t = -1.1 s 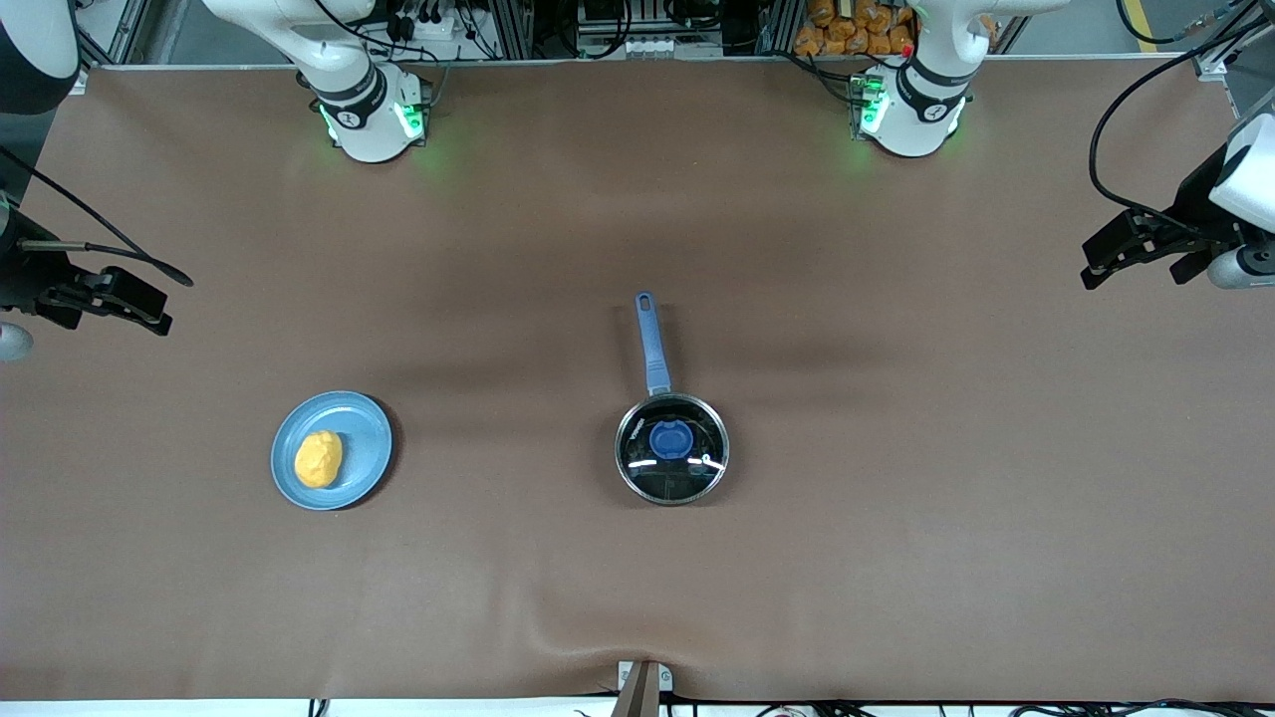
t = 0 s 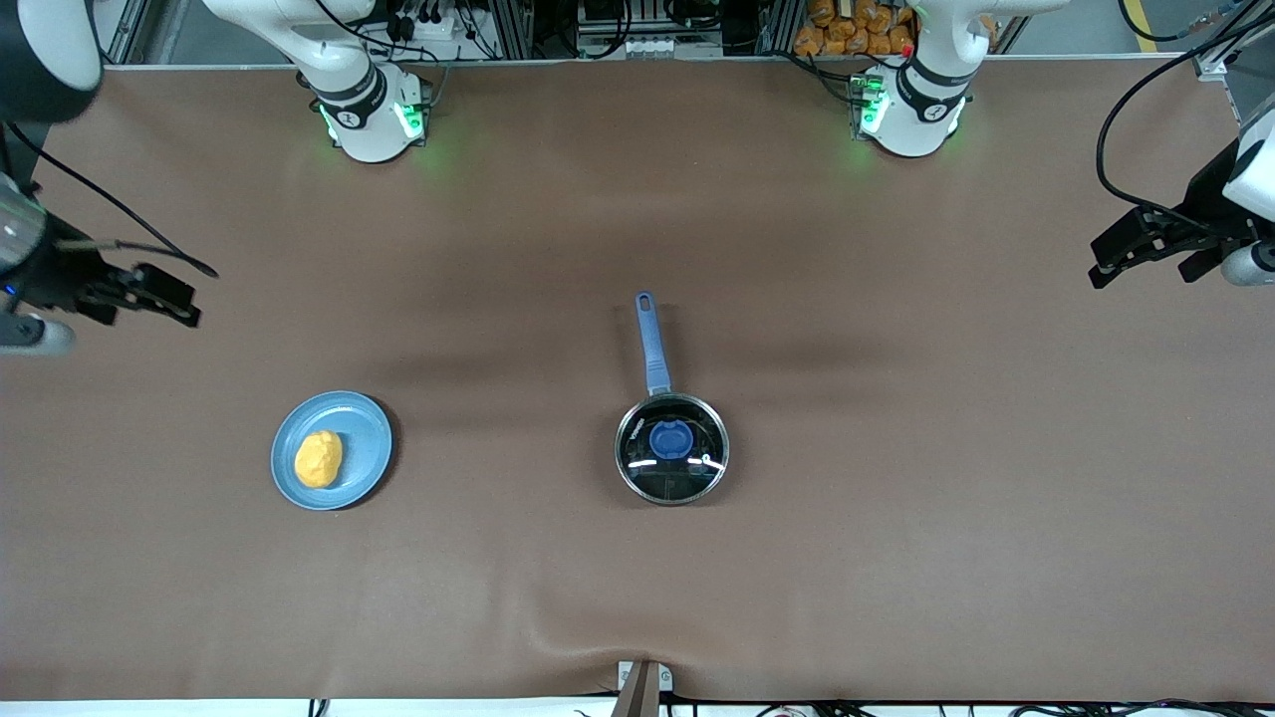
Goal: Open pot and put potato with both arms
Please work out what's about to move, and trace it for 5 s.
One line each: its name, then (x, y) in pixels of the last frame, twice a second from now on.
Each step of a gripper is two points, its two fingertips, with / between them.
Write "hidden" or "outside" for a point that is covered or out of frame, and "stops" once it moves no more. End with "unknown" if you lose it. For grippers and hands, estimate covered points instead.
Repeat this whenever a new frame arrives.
yellow potato: (319, 458) (319, 458) (319, 458) (319, 459) (319, 459) (320, 461) (327, 466) (346, 466) (372, 462) (401, 454) (448, 450)
robot's left gripper: (1096, 283)/(1179, 276) (1096, 282)/(1179, 275) (1063, 281)/(1144, 277) (883, 318)/(954, 309) (748, 366)/(814, 354) (667, 404)/(728, 393) (653, 443)/(711, 433) (645, 443)/(702, 433) (645, 449)/(701, 439) (647, 453)/(703, 443) (656, 458)/(688, 448)
robot's right gripper: (118, 319)/(195, 321) (197, 398)/(261, 400) (245, 443)/(300, 448) (287, 446)/(335, 453) (295, 451)/(340, 459) (306, 454)/(334, 459) (314, 462)/(342, 466) (344, 456)/(374, 462) (358, 451)/(389, 458) (386, 445)/(417, 452) (434, 439)/(465, 445)

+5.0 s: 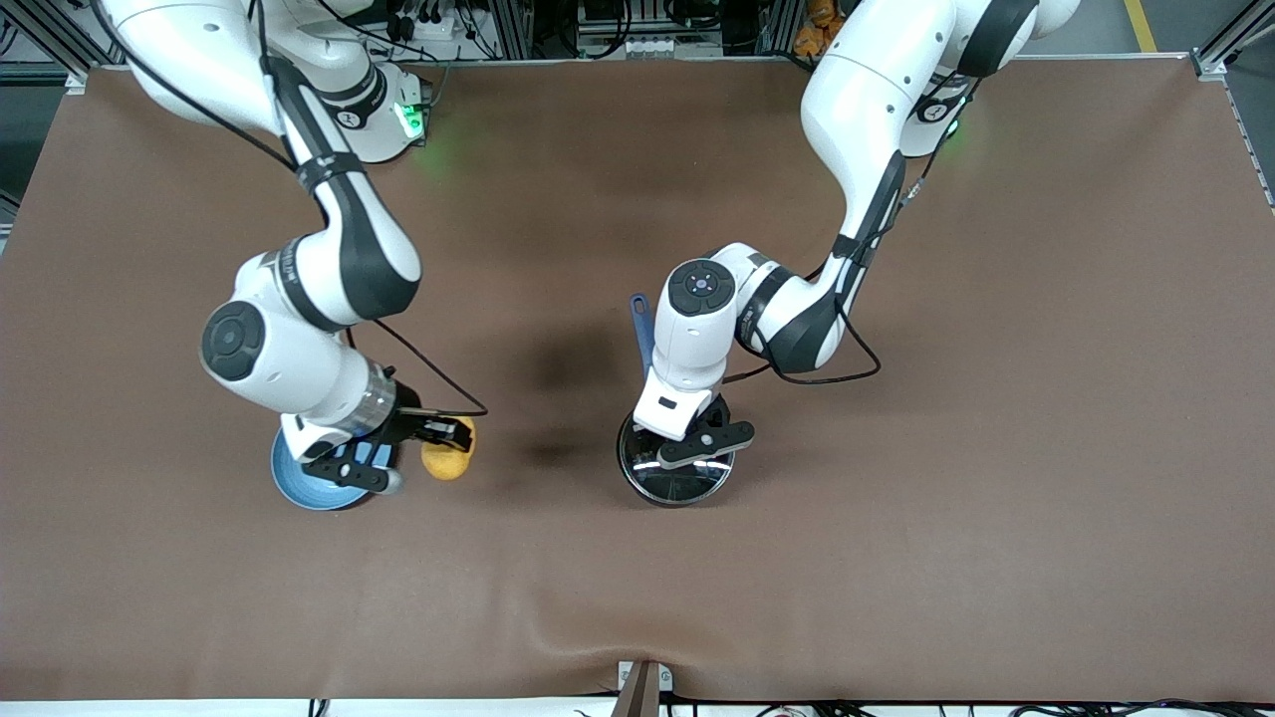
yellow potato: (448, 450) (513, 442) (578, 434) (636, 449) (668, 452) (677, 452) (679, 454) (673, 474) stops
glass lid with blue knob: (677, 448) (732, 441) (786, 434) (864, 396) (871, 398) (884, 418) (896, 426) stops
robot's left gripper: (656, 458)/(688, 448) (669, 468)/(695, 459) (754, 451)/(782, 440) (853, 407)/(882, 400) (859, 407)/(886, 402) (875, 427)/(900, 423) (889, 433)/(914, 430) (886, 435)/(919, 431) (886, 440)/(939, 433) (936, 418)/(1000, 409) (988, 360)/(1062, 347)
robot's right gripper: (435, 439)/(466, 445) (480, 425)/(513, 431) (552, 411)/(587, 415) (618, 443)/(653, 439) (649, 449)/(682, 440) (661, 450)/(692, 440) (663, 449)/(694, 440) (650, 468)/(690, 455) (623, 453)/(681, 438) (509, 436)/(578, 431) (312, 426)/(390, 433)

